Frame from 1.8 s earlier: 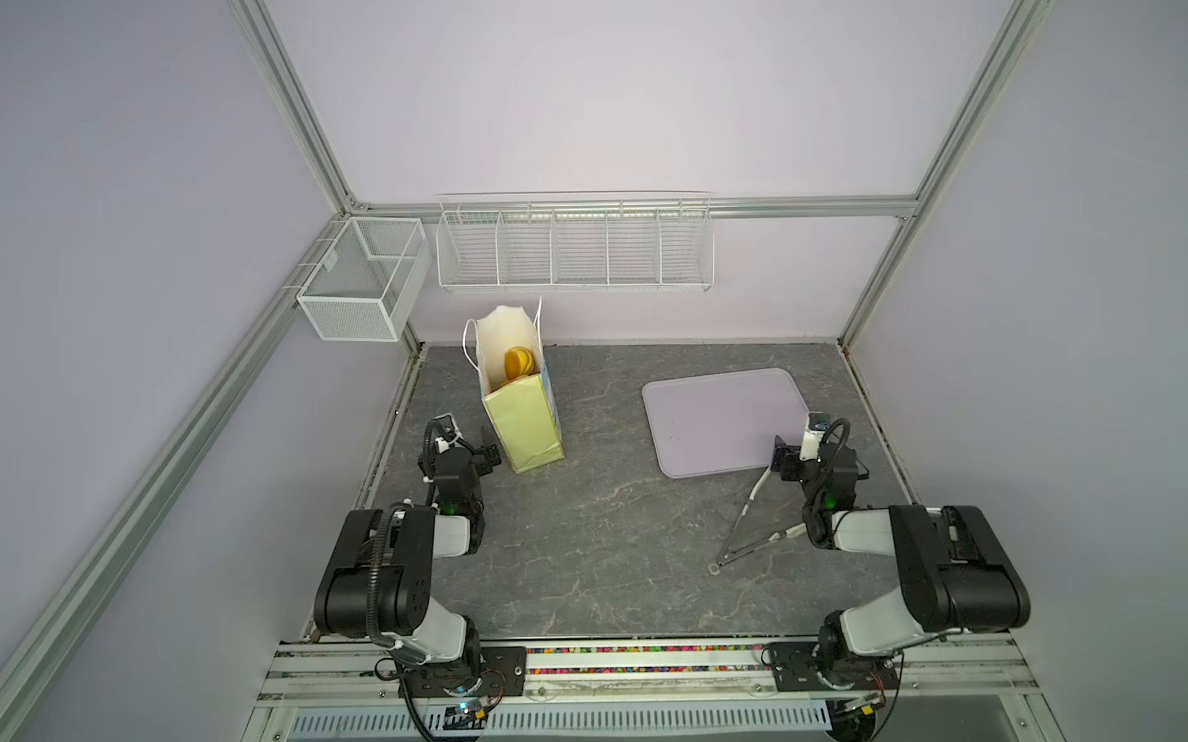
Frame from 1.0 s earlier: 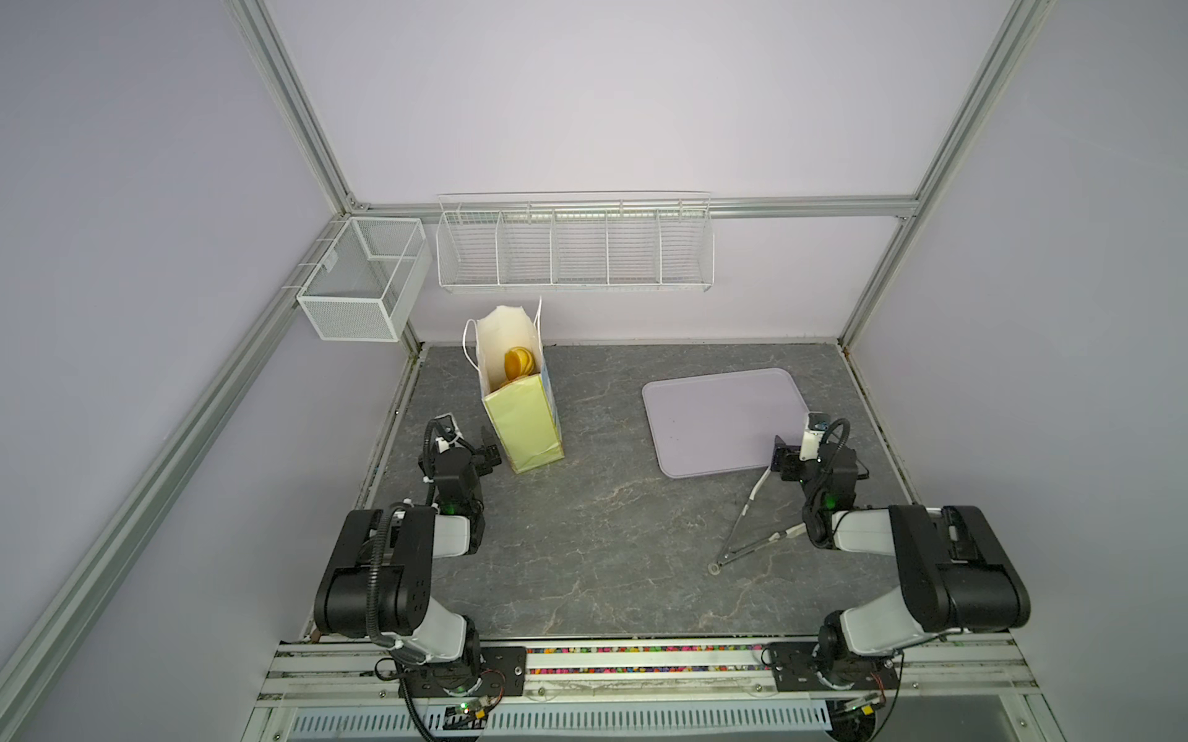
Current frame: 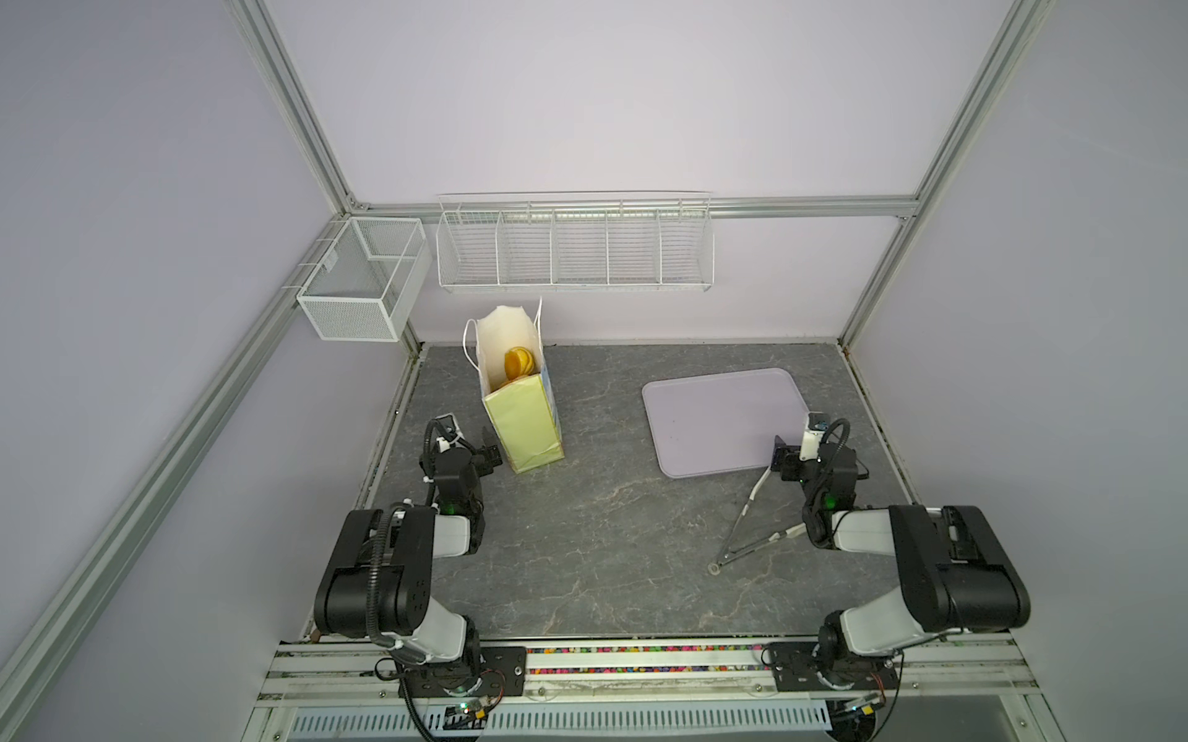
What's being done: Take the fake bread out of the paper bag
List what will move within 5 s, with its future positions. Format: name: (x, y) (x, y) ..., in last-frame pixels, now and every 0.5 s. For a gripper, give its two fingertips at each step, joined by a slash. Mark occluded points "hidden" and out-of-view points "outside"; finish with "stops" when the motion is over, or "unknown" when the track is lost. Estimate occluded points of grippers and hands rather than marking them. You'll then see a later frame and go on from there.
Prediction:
metal tongs with cream tips: (757, 529) (757, 529) (757, 529) (757, 529) (757, 528) (754, 523) (746, 519) (728, 520) (653, 523) (605, 532) (594, 537)
robot's left gripper: (438, 444)/(484, 431) (425, 438)/(474, 422) (451, 442)/(501, 430) (532, 461)/(580, 464) (552, 465)/(599, 471) (559, 467)/(604, 473) (560, 466)/(605, 472) (560, 464)/(605, 469) (521, 459)/(570, 455) (500, 476)/(549, 466) (505, 478)/(554, 469)
robot's right gripper: (776, 438)/(816, 440) (778, 409)/(821, 411) (760, 467)/(808, 479) (751, 538)/(797, 551) (714, 544)/(759, 557) (729, 554)/(747, 559) (733, 558)/(745, 559) (729, 540)/(740, 540) (646, 553)/(656, 547) (627, 575)/(634, 567) (604, 576)/(630, 548)

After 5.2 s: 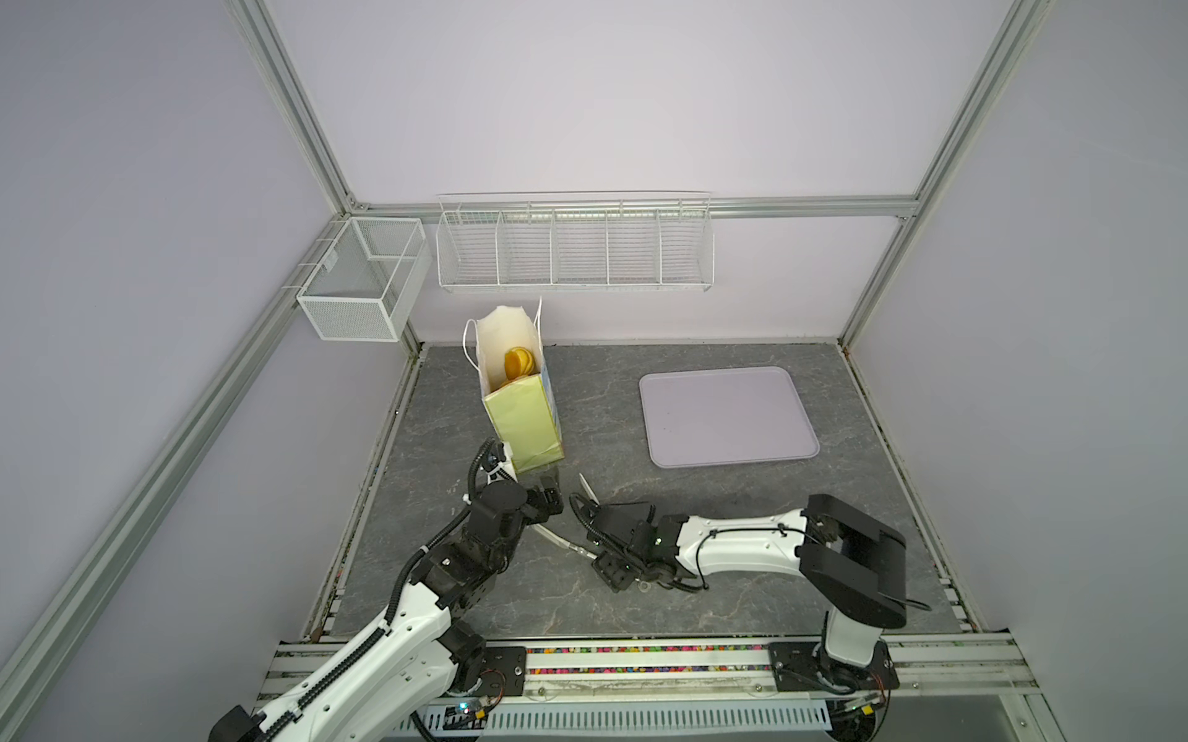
metal tongs with cream tips: (594, 536) (614, 516) (631, 465) (621, 464) (610, 463) (605, 456) (611, 454) (662, 425) (656, 431) (644, 426) (655, 426)
robot's left gripper: (506, 479)/(554, 470) (519, 470)/(567, 466) (573, 438)/(601, 446) (606, 432)/(613, 446) (604, 438)/(605, 440) (598, 431)/(598, 434) (593, 428)/(598, 439) (464, 365)/(509, 355) (457, 380)/(493, 368) (477, 366)/(487, 363) (460, 350)/(462, 350)
robot's right gripper: (601, 569)/(623, 545) (621, 547)/(626, 541) (644, 486)/(648, 482) (630, 500)/(632, 495) (618, 505)/(621, 494) (602, 497)/(607, 479) (600, 492)/(602, 487) (646, 453)/(652, 448) (647, 460)/(653, 455) (638, 455)/(644, 450) (647, 451)/(654, 447)

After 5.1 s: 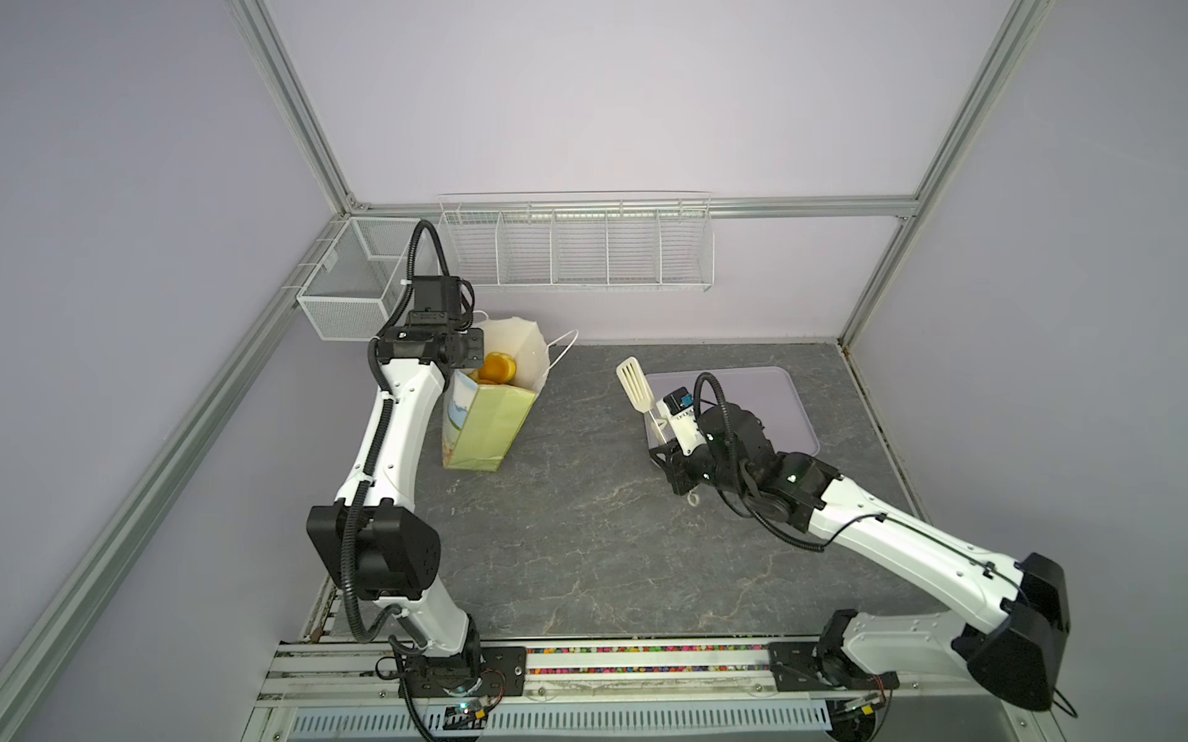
yellow-green paper bag: (492, 395) (525, 423) (538, 449) (548, 456) (551, 460) (553, 460) (552, 461) (552, 460) (554, 454) (556, 447) (555, 444)
metal tongs with cream tips: (657, 427) (689, 451) (644, 505) (618, 497) (620, 486) (612, 476) (614, 475) (628, 483) (659, 475) (701, 447) (712, 424)
striped fake croissant: (498, 371) hidden hidden (577, 441) (583, 436) (588, 436) (589, 437) (589, 439) (611, 427) (657, 399) (678, 386)
robot's left gripper: (462, 348)/(464, 348) (557, 389)/(559, 390) (555, 416)/(558, 417) (564, 422)/(566, 423) (569, 423)/(571, 423) (574, 424)/(576, 425) (574, 424)/(576, 425) (566, 418)/(568, 418) (568, 412)/(570, 412) stops
robot's right gripper: (651, 453)/(657, 448) (680, 478)/(687, 474) (643, 535)/(651, 528) (613, 528)/(627, 520) (619, 514)/(637, 509) (609, 510)/(626, 506) (615, 506)/(623, 504) (623, 513)/(631, 510) (655, 517)/(662, 513) (698, 483)/(706, 480) (725, 447)/(733, 443)

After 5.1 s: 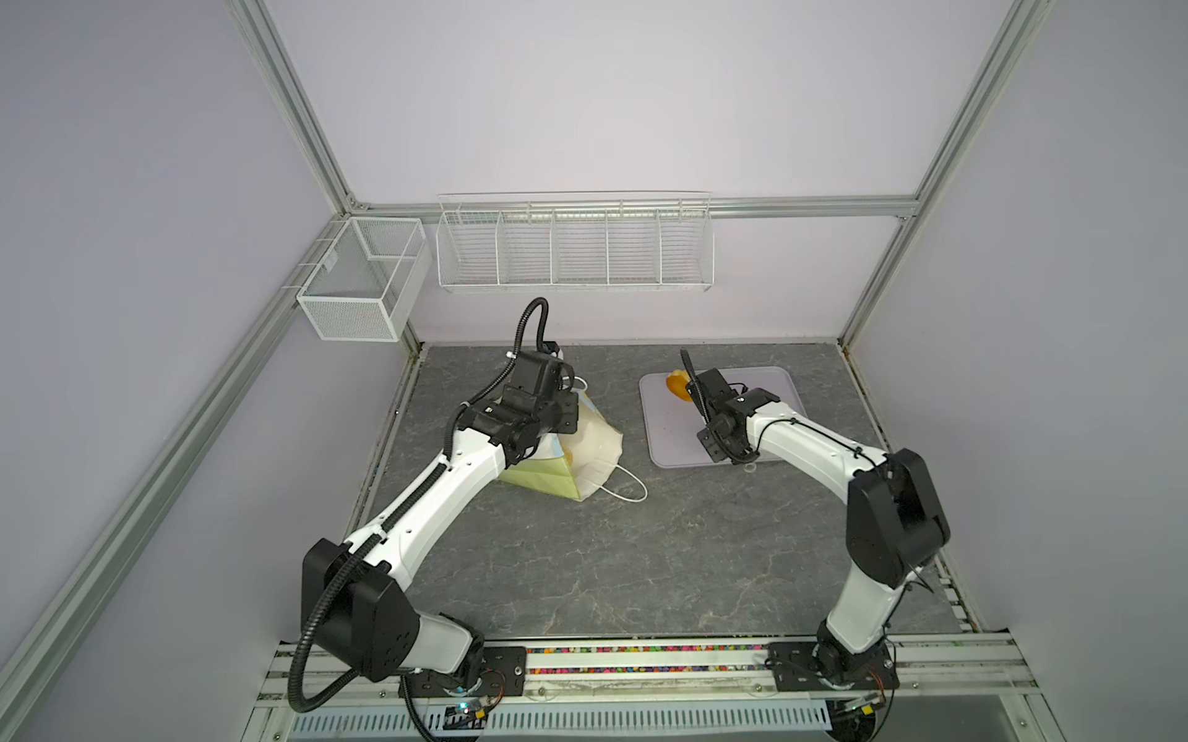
yellow-green paper bag: (555, 443) (553, 444) (551, 447) (549, 452) (552, 459) (561, 470) (573, 478) (579, 481) (581, 481) (577, 477) (574, 466)
metal tongs with cream tips: (713, 419) (703, 422) (696, 428) (694, 434) (674, 473) (637, 526) (618, 528) (601, 522) (596, 516) (620, 517) (644, 500)
striped fake croissant: (681, 384) (676, 384) (668, 389) (659, 398) stops
knotted fake bread roll: hidden hidden (556, 456) (555, 462) (557, 471) (565, 483) (576, 492) (581, 495) (584, 493) (591, 478) (602, 454)
robot's left gripper: (562, 406)/(565, 406) (560, 406)/(563, 406) (556, 408)/(558, 408) (553, 413)/(555, 413) (556, 420)/(558, 420) (572, 434)/(574, 435) (583, 447)/(585, 448) (590, 449)/(592, 450) (589, 448)/(591, 449) (586, 442)/(588, 443) (584, 421)/(586, 421)
robot's right gripper: (725, 442)/(731, 437) (720, 436)/(725, 430) (707, 454)/(717, 440) (708, 451)/(718, 439) (686, 487)/(700, 476) (638, 560)/(652, 548) (633, 569)/(644, 551) (629, 561)/(639, 541) (631, 544)/(635, 535) (643, 535)/(648, 526) (660, 525)/(666, 517)

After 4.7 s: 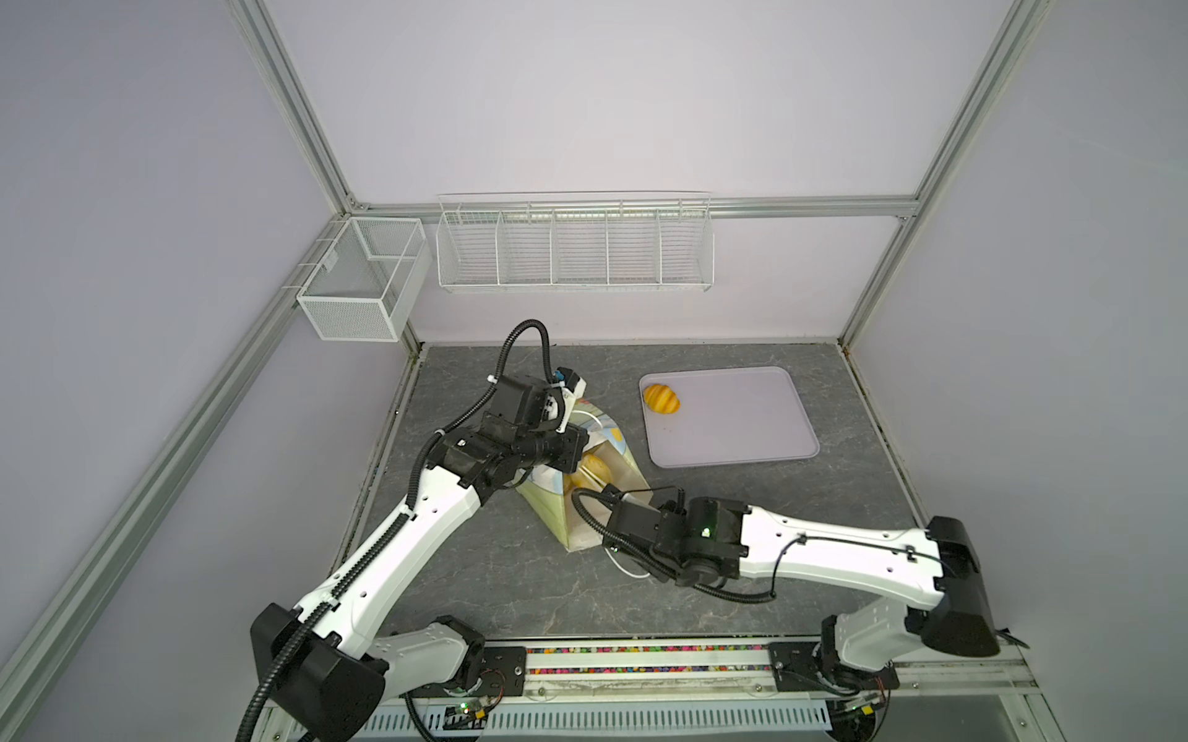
yellow-green paper bag: (575, 475) (574, 460) (575, 445) (572, 445) (568, 447) (564, 452) (562, 455) (559, 461) (556, 471) (557, 482) (560, 486)
metal tongs with cream tips: (631, 518) (653, 488) (704, 447) (712, 433) (706, 431) (696, 444) (714, 454) (721, 469) (699, 495) (641, 520) (601, 513)
knotted fake bread roll: (594, 471) (607, 443) (653, 399) (673, 395) (674, 404) (658, 420) stops
round golden fake bun: (579, 479) (585, 453) (585, 438) (580, 439) (574, 442) (567, 446) (565, 450) (563, 456) (559, 464) (560, 475) (562, 478)
robot's left gripper: (585, 439)/(587, 439) (586, 414)/(588, 415) (586, 401)/(589, 401) (586, 401)/(588, 401) (569, 401)/(571, 401) (564, 406)/(566, 406) (562, 408)/(564, 408) (558, 413)/(561, 413) (556, 427)/(558, 427) (556, 443)/(558, 444) (558, 447)/(561, 448)
robot's right gripper: (650, 533)/(656, 524) (668, 513)/(675, 506) (701, 474)/(709, 469) (733, 447)/(741, 447) (689, 458)/(694, 459) (685, 465)/(690, 467) (704, 476)/(717, 480) (708, 493)/(719, 494) (697, 520)/(708, 514) (653, 549)/(662, 533) (630, 544)/(642, 527)

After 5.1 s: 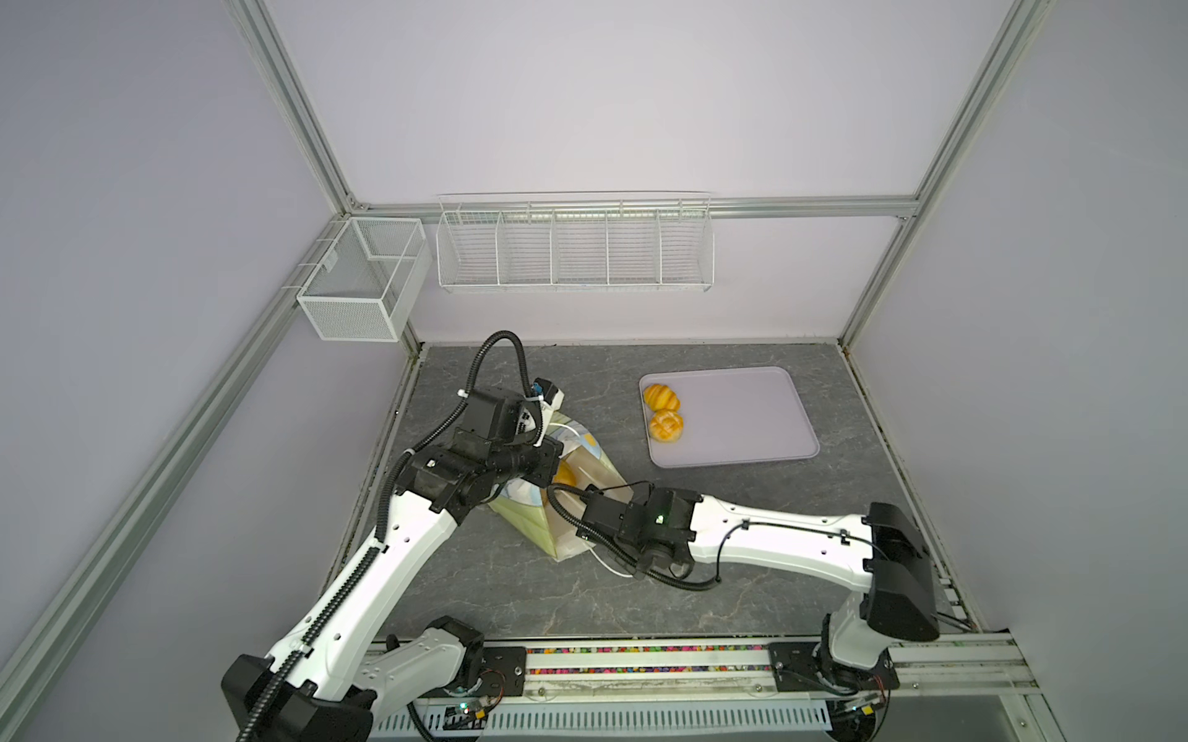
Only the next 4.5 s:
yellow-green paper bag: (561, 486) (562, 488) (562, 488) (561, 484) (561, 474) (562, 463) (565, 455) stops
metal tongs with cream tips: (594, 510) (583, 499) (583, 499) (601, 495) (624, 500) (645, 491) (672, 477) (700, 460) (733, 430) (724, 420)
round golden fake bun: (562, 479) (566, 480) (568, 480) (574, 469) (577, 455) (587, 437) (607, 421) (638, 403) (696, 367) (701, 381)
robot's left gripper: (559, 448)/(562, 449) (562, 449)/(564, 450) (562, 448)/(564, 449) (563, 443)/(565, 444) (563, 434)/(565, 434) (565, 420)/(567, 421) (572, 411)/(574, 411) (576, 404)/(578, 404) (574, 402)/(576, 402) (562, 405)/(565, 405)
robot's right gripper: (631, 544)/(643, 527) (622, 537)/(636, 521) (623, 534)/(631, 524) (632, 527)/(639, 519) (645, 527)/(652, 519) (657, 520)/(664, 513) (675, 505)/(682, 499) (697, 495)/(705, 490) (727, 457)/(735, 456) (716, 440)/(722, 442)

